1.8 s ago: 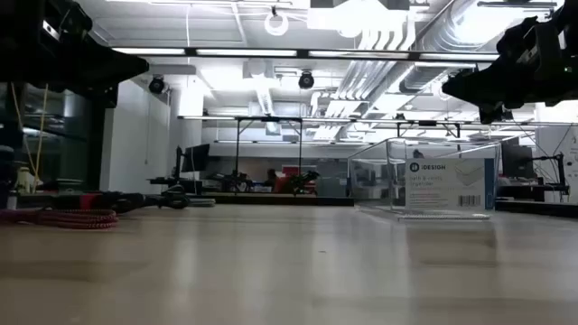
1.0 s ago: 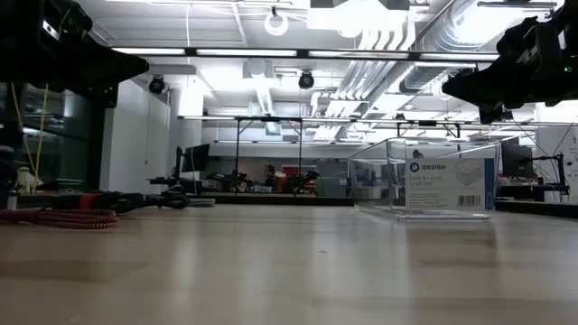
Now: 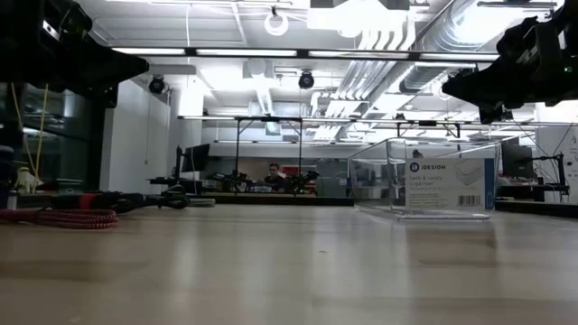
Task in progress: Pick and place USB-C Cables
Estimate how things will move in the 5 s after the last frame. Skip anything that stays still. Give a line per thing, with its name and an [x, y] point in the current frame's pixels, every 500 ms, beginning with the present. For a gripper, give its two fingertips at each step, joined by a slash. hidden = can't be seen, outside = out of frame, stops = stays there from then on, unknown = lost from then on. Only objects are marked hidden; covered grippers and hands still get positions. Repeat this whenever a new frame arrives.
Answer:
robot's left gripper: [148, 65]/[148, 65] [148, 65]/[148, 65] [148, 65]/[148, 65] [148, 65]/[148, 65] [148, 65]/[148, 65] [148, 65]/[148, 65] [148, 65]/[148, 65] [148, 66]/[147, 65] [151, 71]/[143, 60] [152, 71]/[142, 58] [151, 50]/[142, 32]

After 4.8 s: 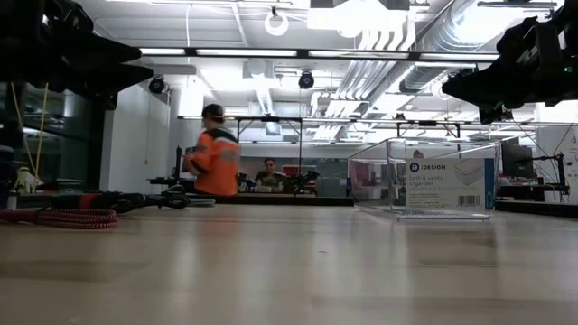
robot's left gripper: [152, 71]/[143, 56] [158, 7]/outside outside outside [171, 8]/outside [159, 106]/[163, 104] [158, 160]/[159, 161] [161, 194]/[164, 194] [156, 210]/[158, 212] stops

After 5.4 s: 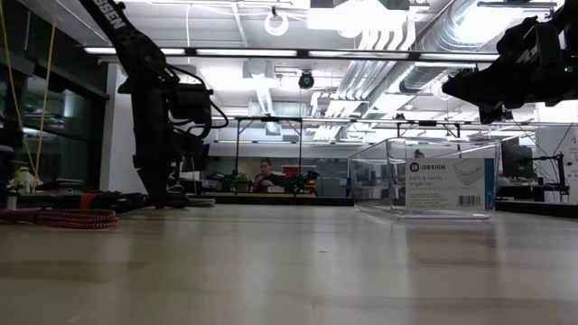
bundled black USB-C cable: [166, 200] [172, 196] [177, 191] [190, 155] [208, 98] [226, 42] [229, 31] [231, 28] stops
robot's left gripper: [158, 207]/[158, 207] [160, 207]/[160, 207] [166, 206]/[166, 206] [223, 136]/[224, 136] [236, 22]/[236, 22] [235, 19]/[235, 19] [235, 20]/[235, 19] [235, 18]/[235, 17] stops

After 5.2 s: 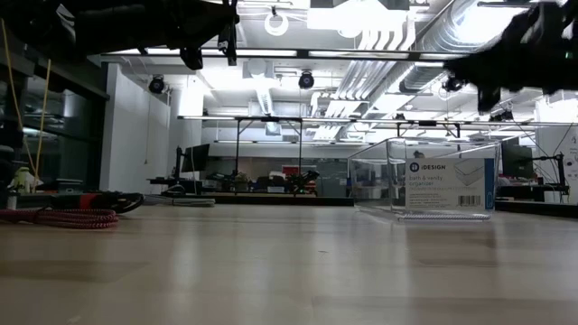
bundled black USB-C cable: [231, 26] [231, 26] [231, 26] [256, 41] [282, 55] [287, 51] [292, 47] [297, 42] [293, 39] [292, 33] [293, 27]
robot's left gripper: [236, 14]/[236, 14] [236, 15]/[236, 14] [236, 15]/[236, 14] [239, 20]/[239, 19] [289, 46]/[289, 46] [309, 51]/[309, 51] [308, 40]/[308, 40] [308, 35]/[308, 35] [307, 33]/[307, 32] [302, 20]/[302, 20] [305, 19]/[305, 18]
robot's right gripper: [444, 61]/[443, 64] outside [428, 22]/[426, 29] [383, 38]/[380, 58] [346, 62]/[343, 81] [299, 58]/[297, 78] [294, 68]/[294, 85] [287, 45]/[286, 64] [278, 61]/[282, 76] [289, 42]/[290, 60] [282, 21]/[281, 44]

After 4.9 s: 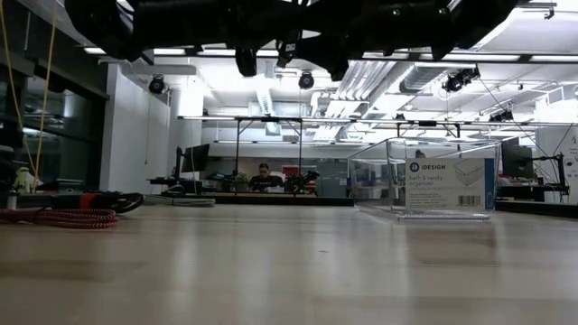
bundled black USB-C cable: [293, 27] [293, 28] [293, 36] [288, 50] [290, 56] [298, 54] [309, 51] [312, 50] [312, 50] [313, 52] [334, 56]
robot's left gripper: [303, 16]/[303, 15] [306, 12]/[306, 11] [303, 20]/[303, 19] [297, 49]/[297, 49] [299, 48]/[299, 47] [308, 43]/[308, 42] [321, 39]/[321, 39] [323, 40]/[323, 39] [323, 41]/[323, 40] [322, 43]/[324, 34] [304, 56]/[308, 32]
robot's right gripper: [284, 23]/[283, 46] [280, 21]/[280, 44] [296, 38]/[296, 56] [316, 35]/[316, 50] [305, 20]/[305, 38] [305, 16]/[305, 35] [305, 10]/[305, 31] [305, 16]/[305, 36] [305, 26]/[305, 27] [305, 28]/[304, 29] [311, 31]/[311, 32]

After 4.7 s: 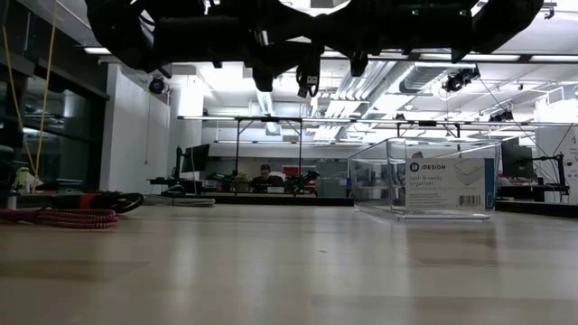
bundled black USB-C cable: [313, 54] [352, 58] [401, 20] [399, 45] [397, 71] [403, 116] [411, 165] [422, 185] [431, 194] [425, 189] [417, 181]
clear plastic organizer bin: [424, 179] [424, 179] [424, 179] [424, 179] [424, 179] [424, 179] [424, 179] [430, 178] [439, 178] [434, 177] [427, 177]
robot's left gripper: [322, 46]/[325, 27] [277, 38]/[277, 14] [217, 19]/outside [210, 9]/outside stops
robot's right gripper: [305, 30]/[305, 31] [342, 35]/[342, 36] outside [387, 5]/[387, 6] [378, 46]/[378, 47] [390, 140]/[391, 140] [397, 168]/[397, 168] [402, 181]/[403, 181] [404, 184]/[405, 184] [404, 185]/[405, 185] [399, 168]/[399, 168]

